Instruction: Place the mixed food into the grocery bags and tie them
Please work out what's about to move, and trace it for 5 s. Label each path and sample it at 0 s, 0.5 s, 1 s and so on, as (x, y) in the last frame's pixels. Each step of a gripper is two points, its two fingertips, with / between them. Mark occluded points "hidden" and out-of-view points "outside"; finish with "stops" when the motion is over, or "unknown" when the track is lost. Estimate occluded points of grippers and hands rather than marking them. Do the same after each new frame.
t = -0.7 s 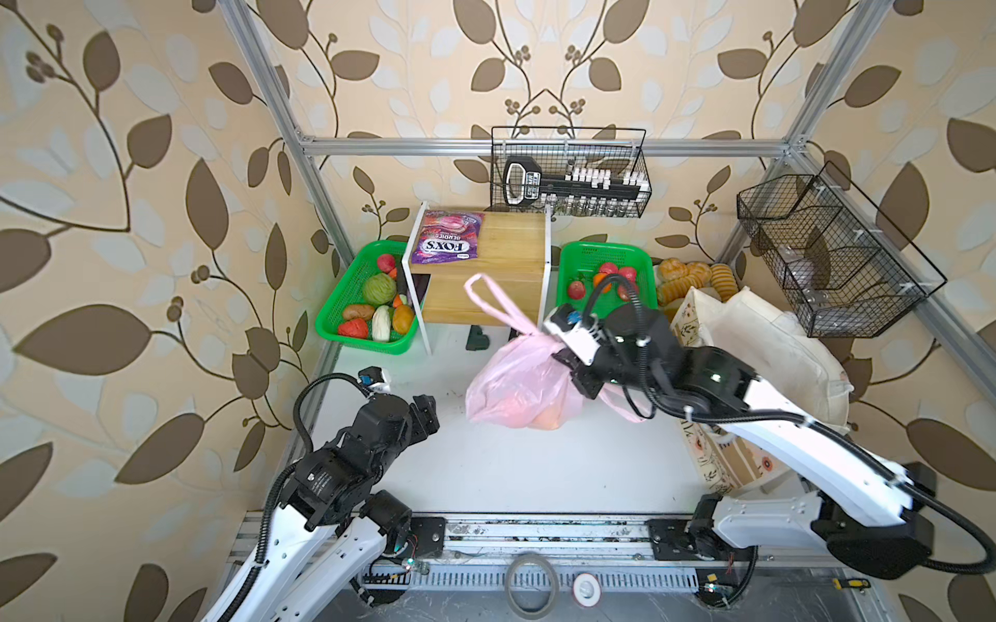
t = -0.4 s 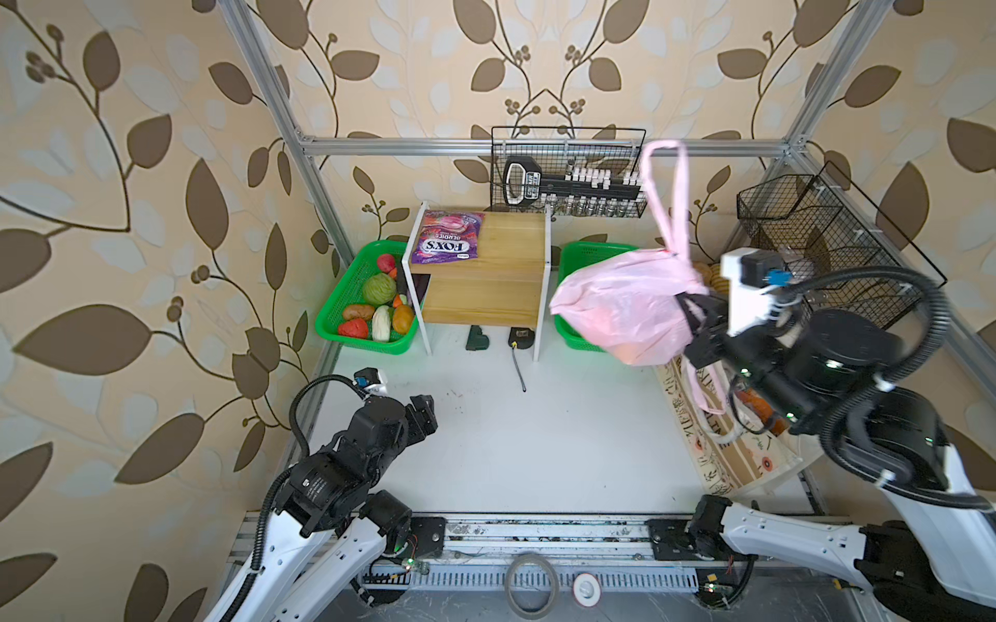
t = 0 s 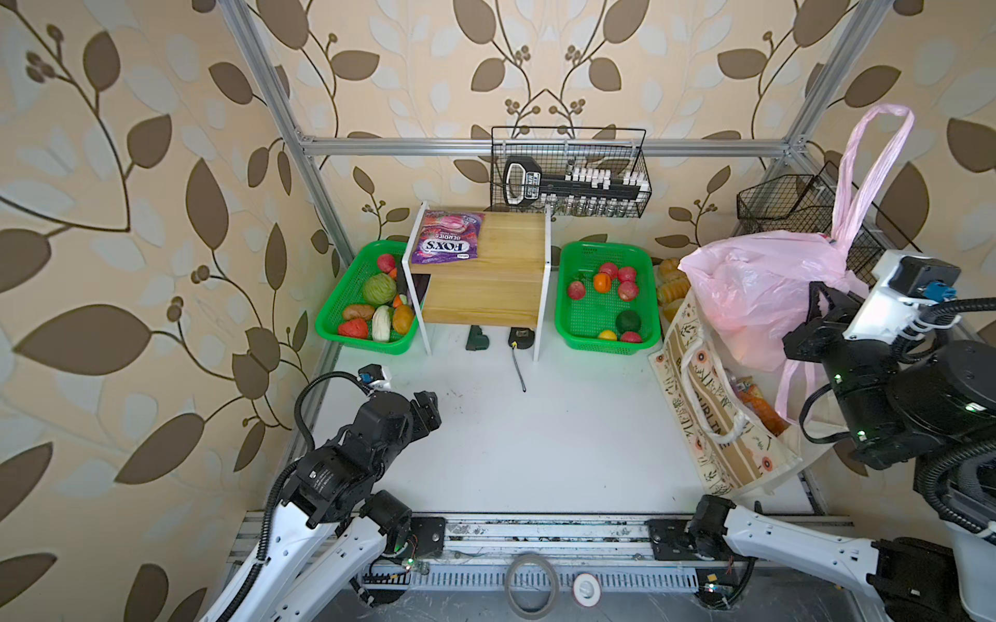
pink plastic bag: (773, 292) (773, 328) (769, 350) (758, 351) (747, 353) (744, 358) (744, 361) (745, 368) (750, 373) (755, 372) (759, 370)
robot's right gripper: (810, 280)/(812, 281) (796, 335)/(798, 335) (805, 369)/(806, 370) (749, 356)/(774, 361) (738, 374)/(748, 378) (749, 345)/(765, 352) (726, 374)/(736, 380) (650, 320)/(669, 317) (612, 368)/(634, 363) (638, 362)/(660, 358) (644, 374)/(668, 370)

